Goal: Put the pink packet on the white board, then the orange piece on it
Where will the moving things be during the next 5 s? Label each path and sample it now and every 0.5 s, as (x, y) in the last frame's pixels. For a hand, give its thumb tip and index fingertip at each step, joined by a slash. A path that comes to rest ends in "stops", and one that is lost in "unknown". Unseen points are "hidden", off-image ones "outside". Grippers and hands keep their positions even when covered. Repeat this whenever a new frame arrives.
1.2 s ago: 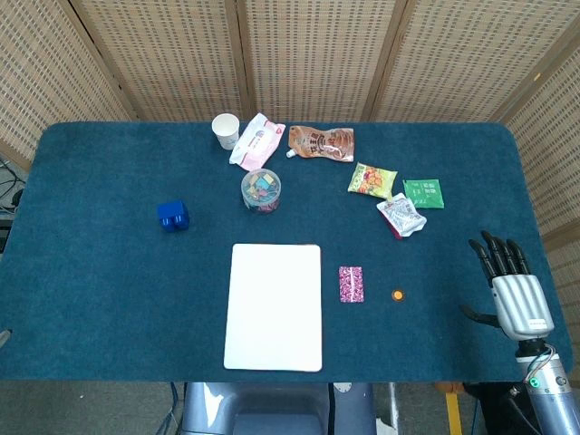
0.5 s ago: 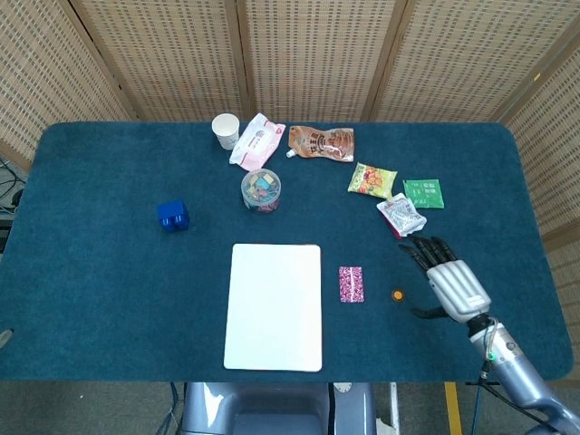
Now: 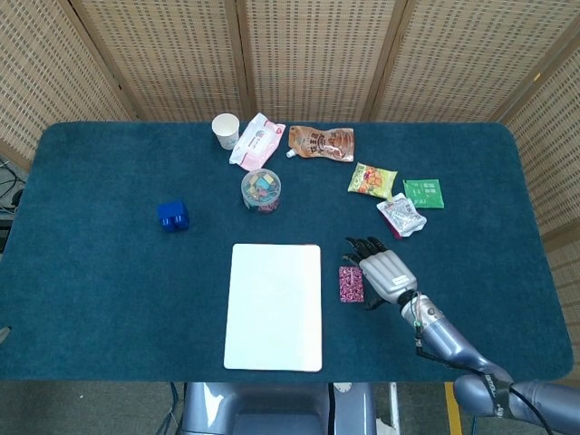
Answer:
pink patterned packet: (351, 284) (351, 284) (351, 284) (351, 284) (349, 284) (345, 284) (323, 285) (297, 287) (288, 284) stops
right robot hand: (365, 308)/(343, 257) (354, 306)/(342, 259) (355, 305)/(344, 263) (356, 304)/(346, 264) (356, 304)/(346, 264) (352, 303)/(342, 263) (332, 305)/(319, 264) (311, 311)/(295, 264) (329, 310)/(311, 261) (371, 304)/(359, 270) (394, 305)/(386, 278)

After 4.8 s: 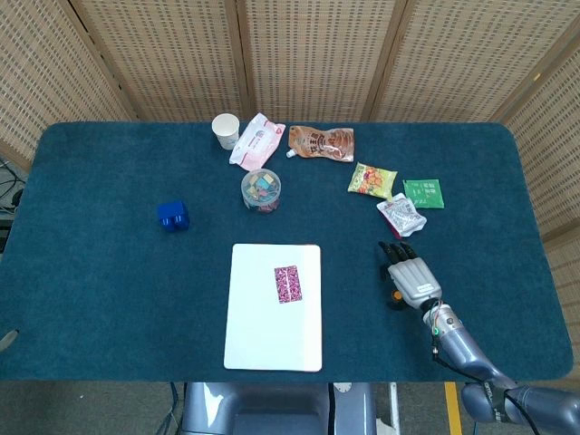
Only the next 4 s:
small round orange piece: (397, 295) (397, 295) (397, 295) (397, 295) (392, 295) (365, 289) (317, 279) (289, 287) (289, 287)
right robot hand: (391, 304)/(382, 274) (397, 305)/(391, 284) (399, 304)/(394, 286) (399, 303)/(395, 287) (394, 303)/(391, 288) (367, 297)/(362, 282) (319, 288)/(313, 272) (292, 297)/(283, 279) (292, 302)/(270, 254)

